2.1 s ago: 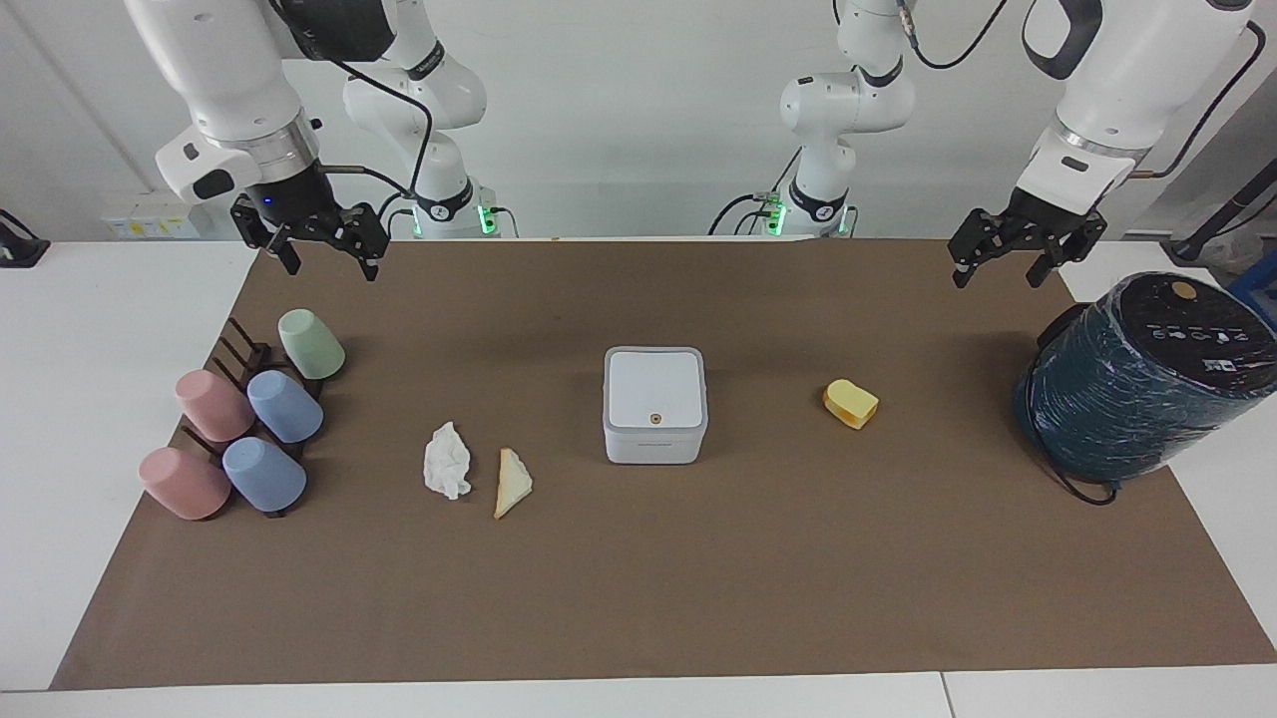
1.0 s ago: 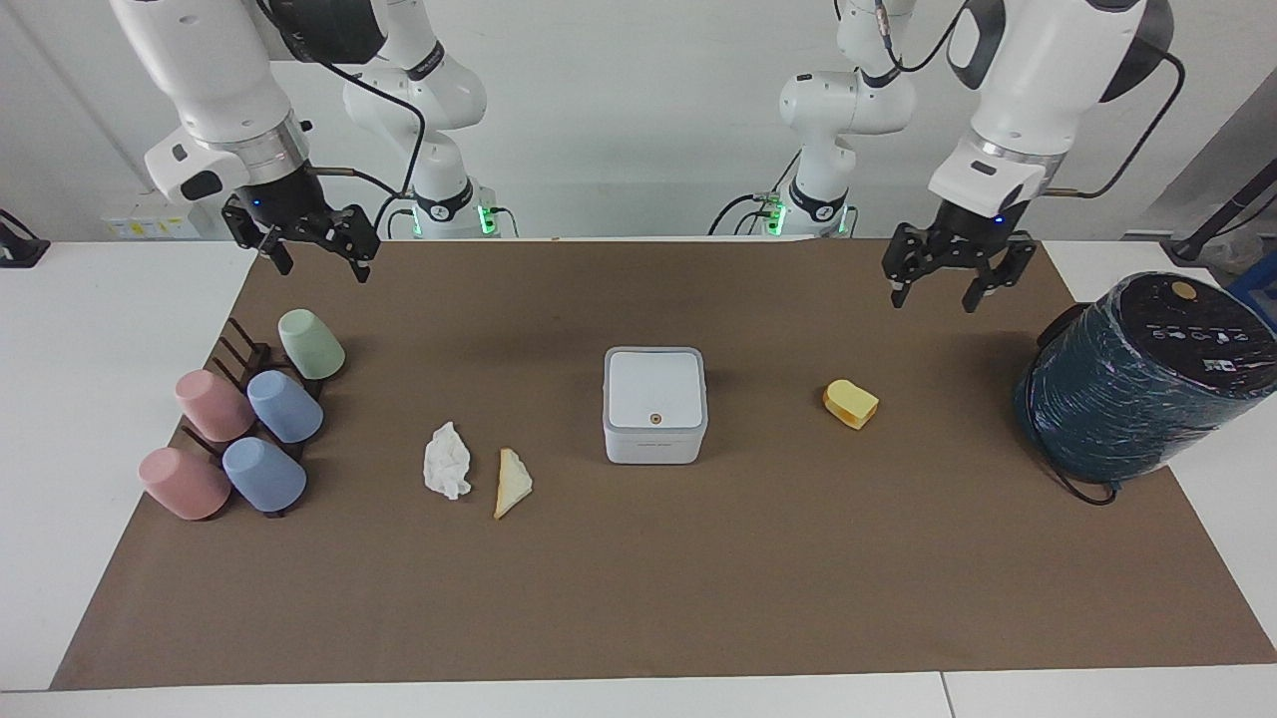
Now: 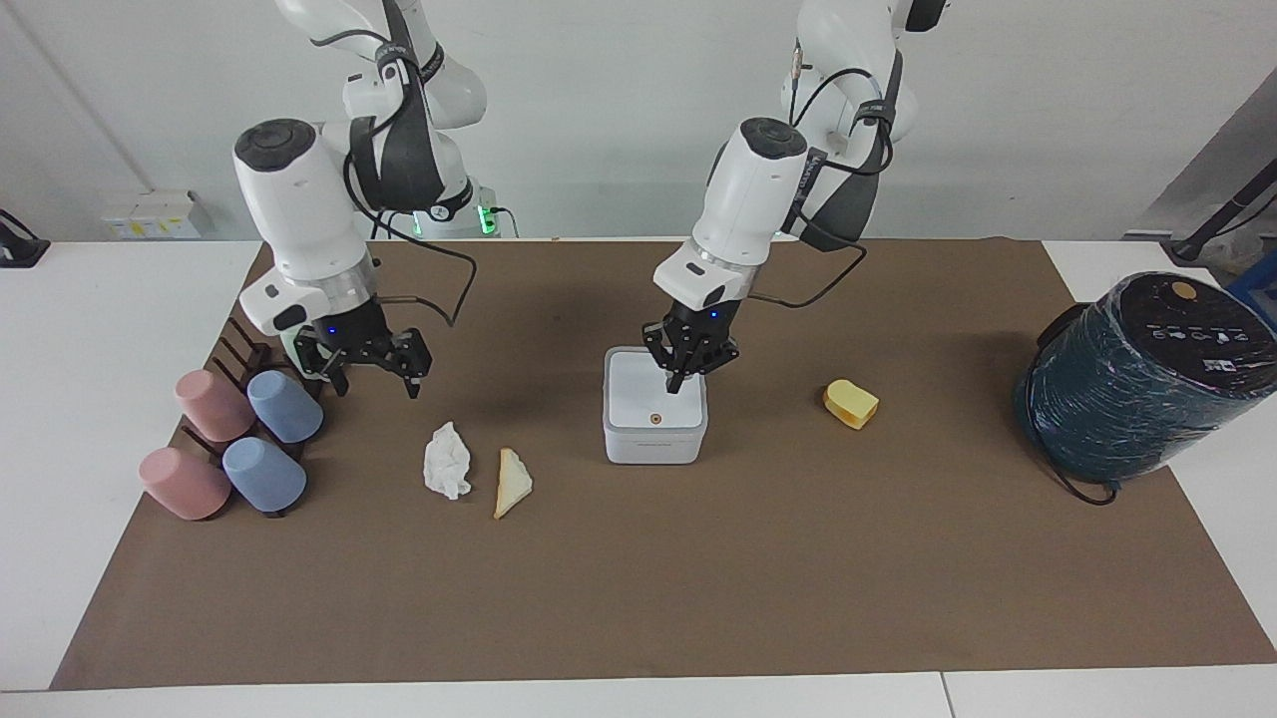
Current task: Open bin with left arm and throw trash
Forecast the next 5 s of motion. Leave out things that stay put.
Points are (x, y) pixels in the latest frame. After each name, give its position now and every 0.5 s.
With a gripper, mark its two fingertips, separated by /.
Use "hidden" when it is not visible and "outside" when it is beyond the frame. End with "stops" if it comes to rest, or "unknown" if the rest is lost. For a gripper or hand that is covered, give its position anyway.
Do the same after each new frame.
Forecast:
crumpled white tissue: (447, 461) (447, 461) (447, 465) (447, 467) (463, 468) (544, 449) (610, 417) (646, 410) stops
yellow sponge-like chunk: (850, 403) (850, 403) (850, 403) (850, 403) (850, 403) (851, 403) (853, 405) (854, 408) (820, 399) (730, 383) (670, 389)
robot's left gripper: (673, 389)/(673, 389) (653, 406)/(654, 406) (651, 406)/(652, 406) (746, 404)/(748, 404) (820, 425)/(857, 423) (851, 426)/(903, 421) (831, 420)/(879, 414) (838, 419)/(864, 417) (849, 413)/(857, 413) (726, 384)/(732, 384) (659, 393)/(665, 394)
robot's right gripper: (344, 388)/(410, 391) (396, 454)/(456, 453) (405, 457)/(463, 456) (417, 465)/(461, 464) (459, 467)/(460, 467) (536, 445)/(538, 445) (619, 406)/(620, 406) (637, 390)/(647, 390) (600, 392)/(655, 392) (495, 458)/(550, 464) (480, 493)/(534, 499)

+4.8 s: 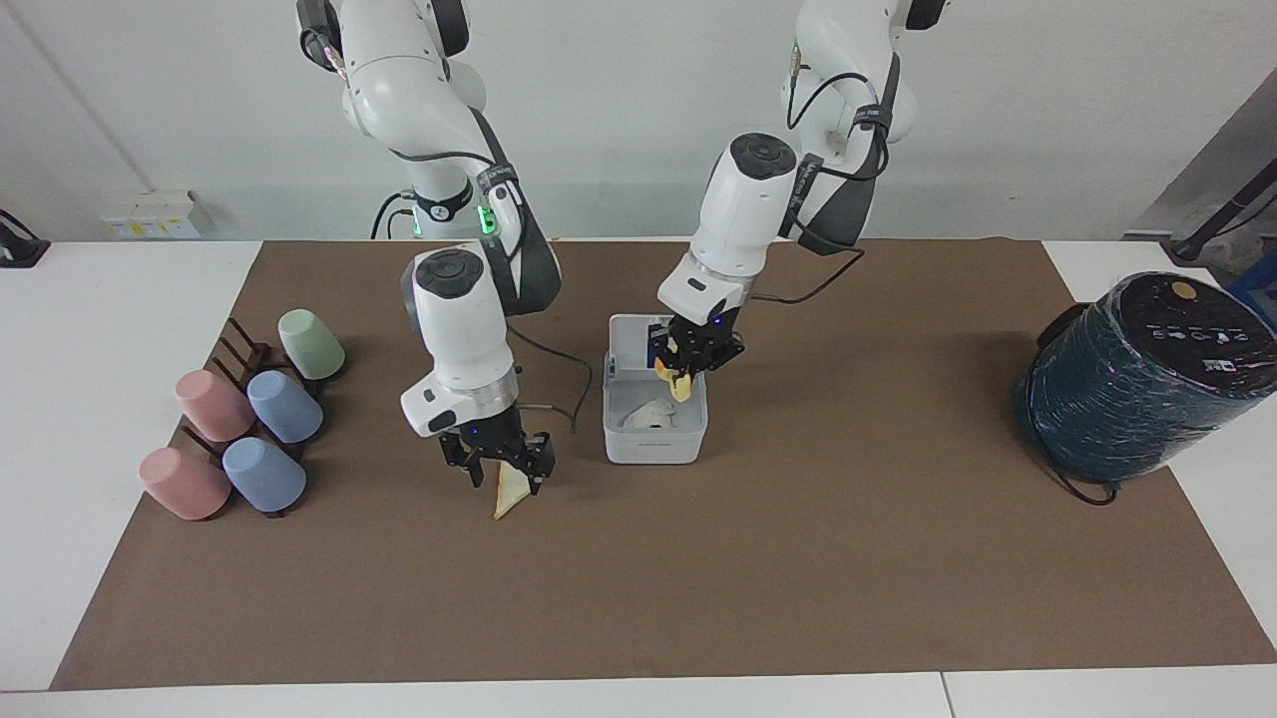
triangular bread piece: (511, 483) (509, 489) (508, 490) (505, 488) (510, 469) (590, 422) (643, 399) (644, 408) stops
yellow sponge-like chunk: (674, 377) (664, 401) (671, 406) stops
robot's left gripper: (679, 385)/(685, 385) (650, 394)/(676, 397) (654, 381)/(715, 383) (854, 356)/(921, 355) (953, 300)/(1032, 299) (942, 305)/(1018, 308) (939, 308)/(1011, 312) (935, 301)/(1006, 305) stops
robot's right gripper: (480, 483)/(533, 490) (477, 506)/(527, 512) (489, 513)/(527, 517) (505, 516)/(513, 517) (499, 495)/(505, 495) (597, 448)/(603, 448) (639, 420)/(647, 420) (619, 413)/(662, 415) (543, 403)/(608, 410) (387, 350)/(457, 364) (316, 300)/(389, 309)

